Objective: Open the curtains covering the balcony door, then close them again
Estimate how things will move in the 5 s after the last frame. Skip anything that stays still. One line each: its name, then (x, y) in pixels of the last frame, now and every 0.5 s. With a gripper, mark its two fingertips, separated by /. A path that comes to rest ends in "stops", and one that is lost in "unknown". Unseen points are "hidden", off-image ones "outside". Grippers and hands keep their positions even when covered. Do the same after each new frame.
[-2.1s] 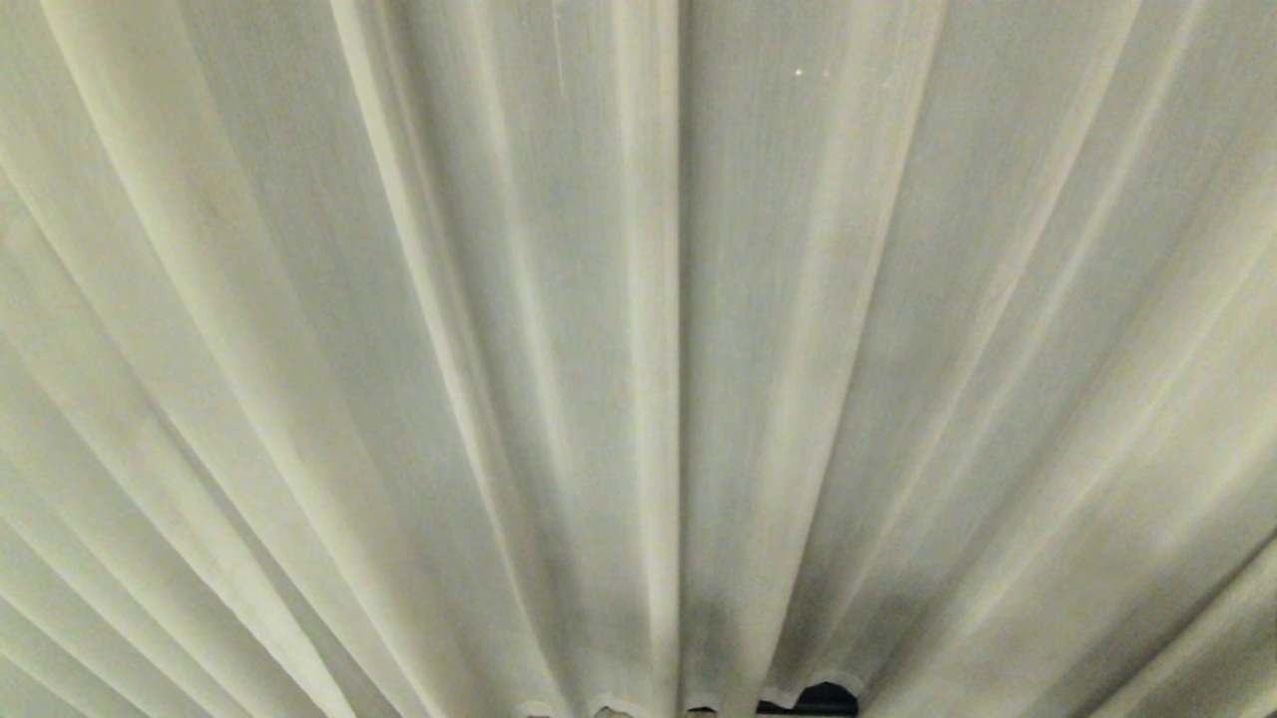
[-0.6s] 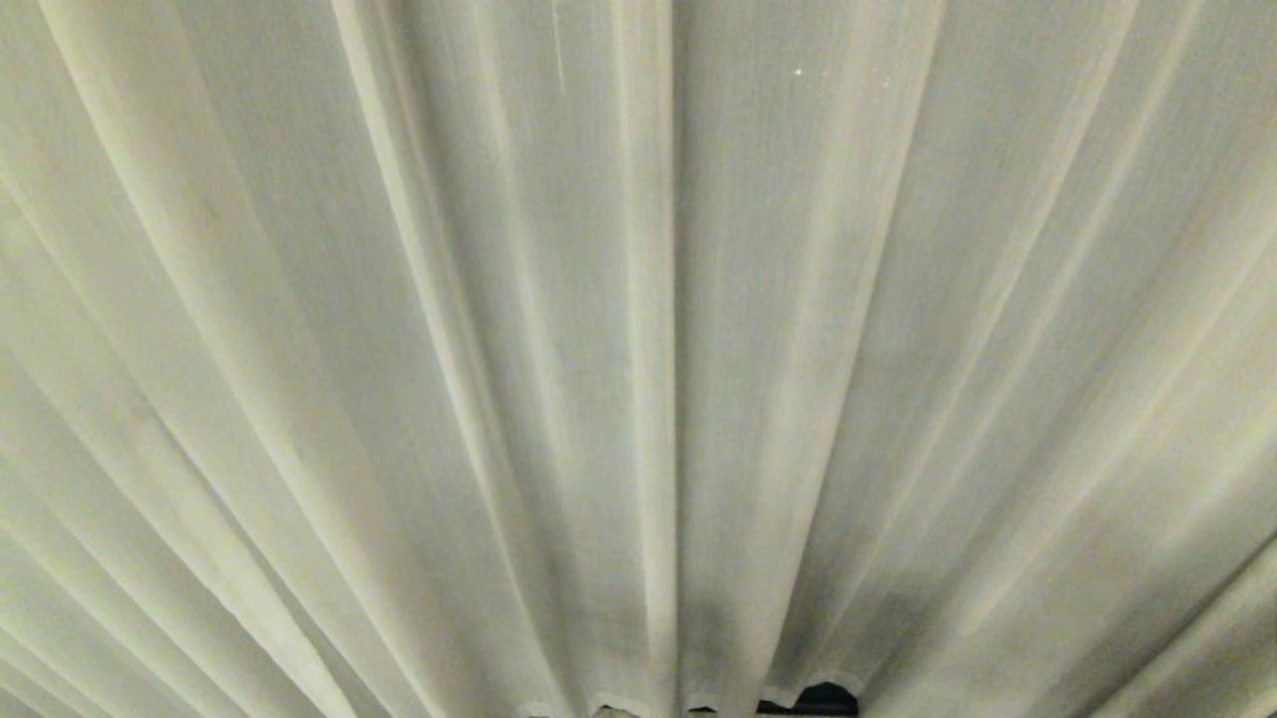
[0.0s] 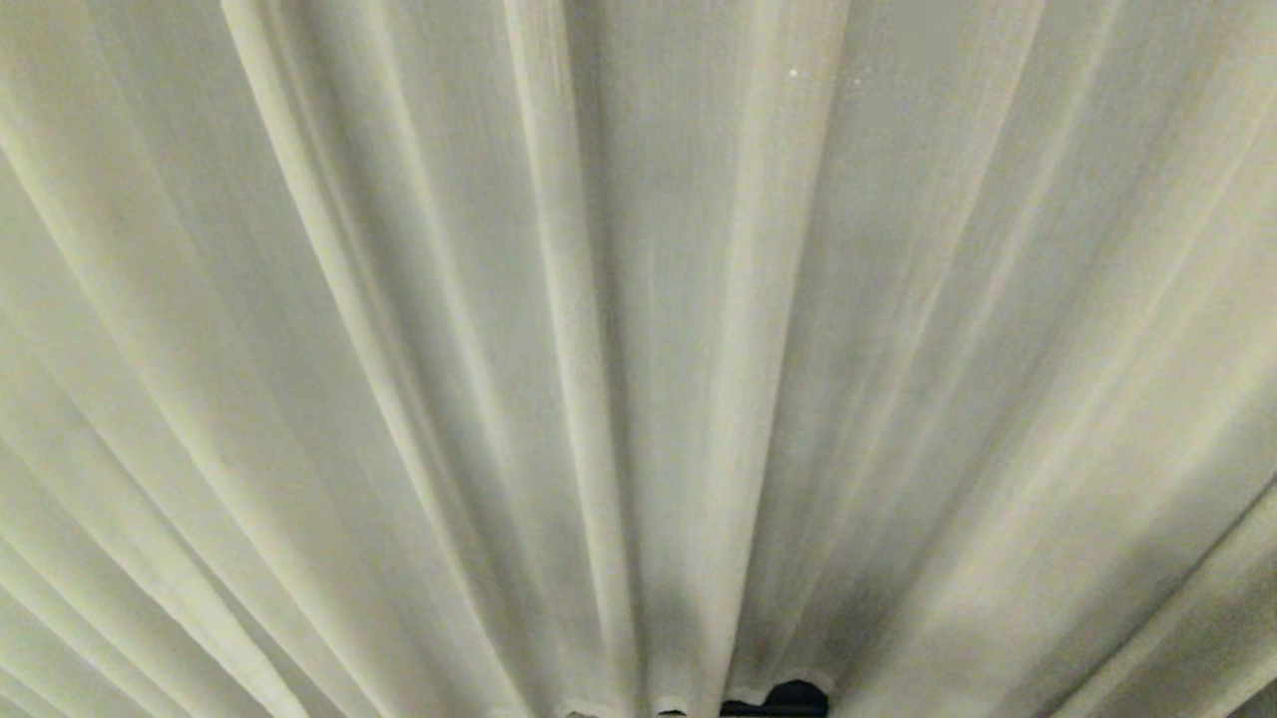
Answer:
beige curtain panel: (1203, 644) (1199, 637) (1195, 630) (1191, 624) (1191, 624) (1191, 624) (1190, 623) (1184, 610) (1175, 595) (1176, 599) (1186, 613)

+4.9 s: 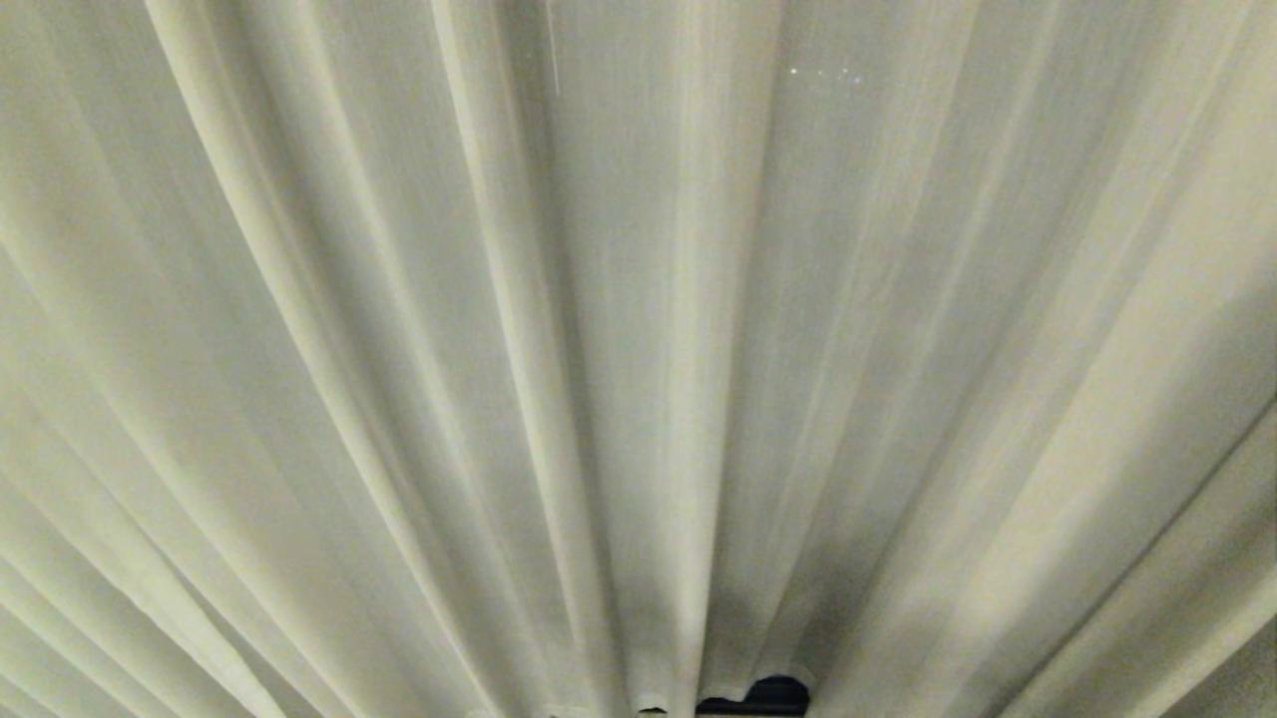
beige curtain panel: (1185, 612) (1187, 617) (1188, 621) (1189, 622) (1183, 603) (1164, 565) (1148, 528) (1140, 480) (1117, 433) (1084, 404) (1057, 396)
right gripper: outside outside outside outside outside outside outside (1243, 179)/(1253, 168) (1159, 161)/(1169, 150) (1043, 132)/(1053, 123) (957, 124)/(968, 116)

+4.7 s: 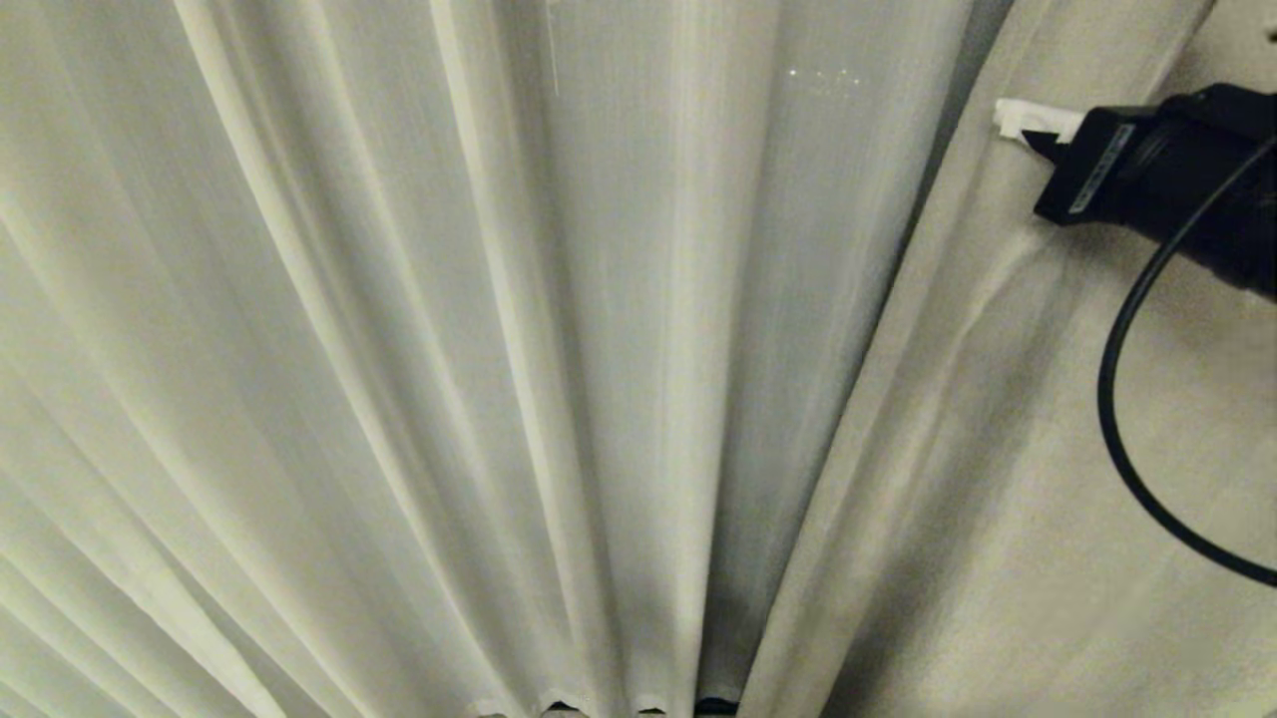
beige curtain panel: (1067, 399) (1049, 393) (1041, 391) (1060, 396) (1089, 398) (1094, 393) (1069, 382) (967, 361) (901, 350) (869, 343) (820, 339)
right gripper: (996, 118)/(1006, 110) (923, 129)/(935, 121) (869, 150)/(902, 139) (868, 177)/(947, 156) (949, 229)/(1046, 199) (1128, 395)/(1175, 378) (1259, 517)/(1269, 509) outside outside outside outside

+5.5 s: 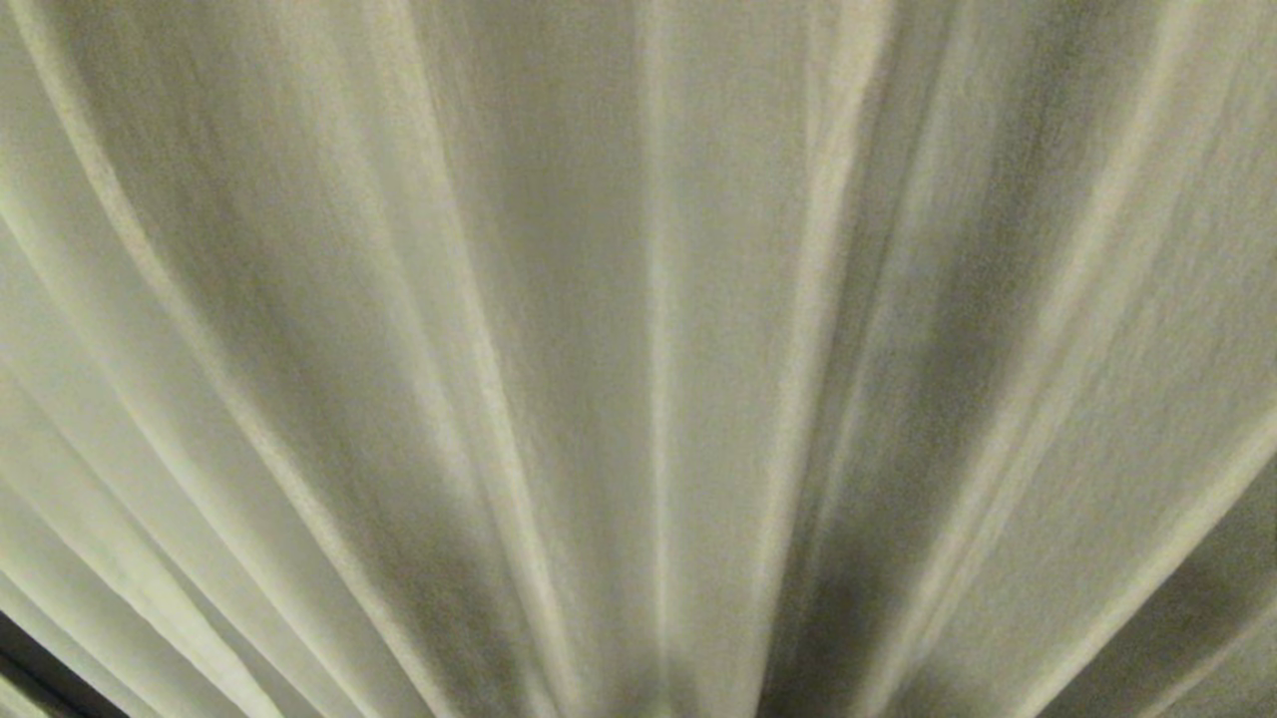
beige curtain panel: (734, 329) (694, 338) (654, 347) (647, 353) (653, 352) (666, 348) (716, 338) (764, 335) (808, 338) (853, 345) (898, 349)
beige curtain panel: hidden hidden (34, 686) (56, 667) (70, 648) (80, 630) (107, 580) (140, 500) (176, 427) (218, 389) (261, 375)

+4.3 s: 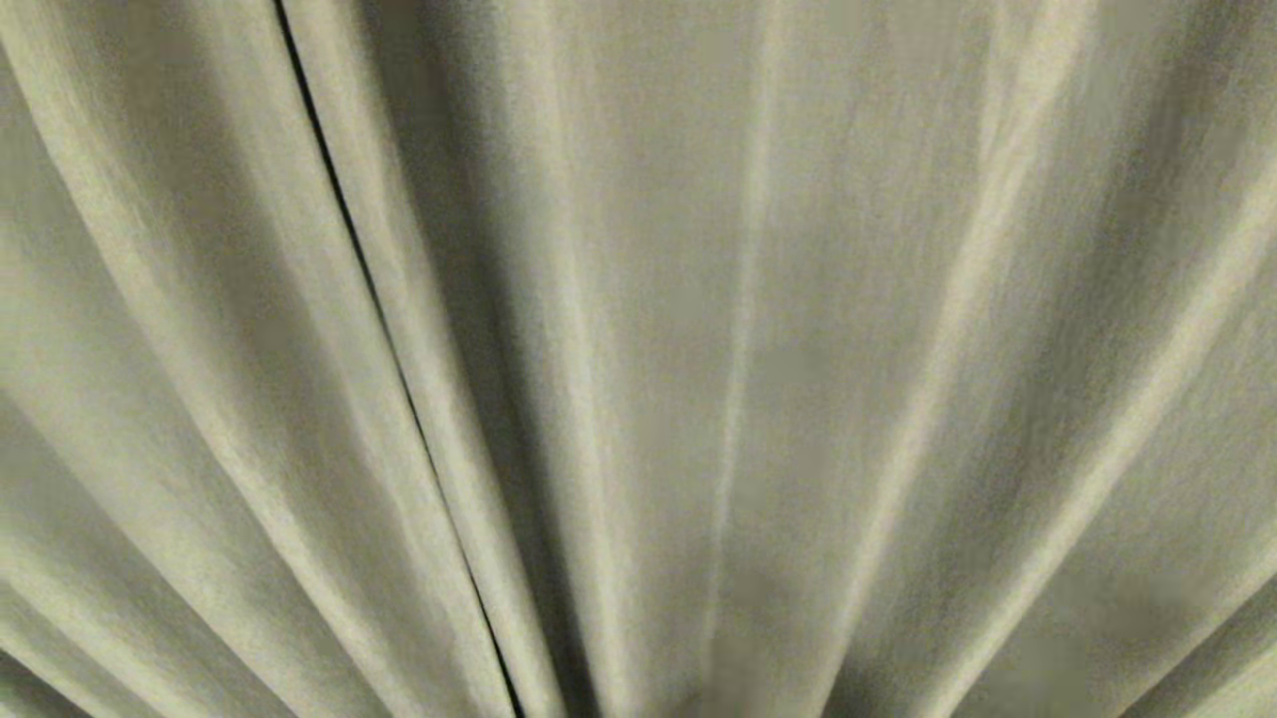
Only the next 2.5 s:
beige curtain panel: (838, 343) (883, 348) (928, 352) stops
beige curtain panel: (204, 393) (247, 380) (290, 367) stops

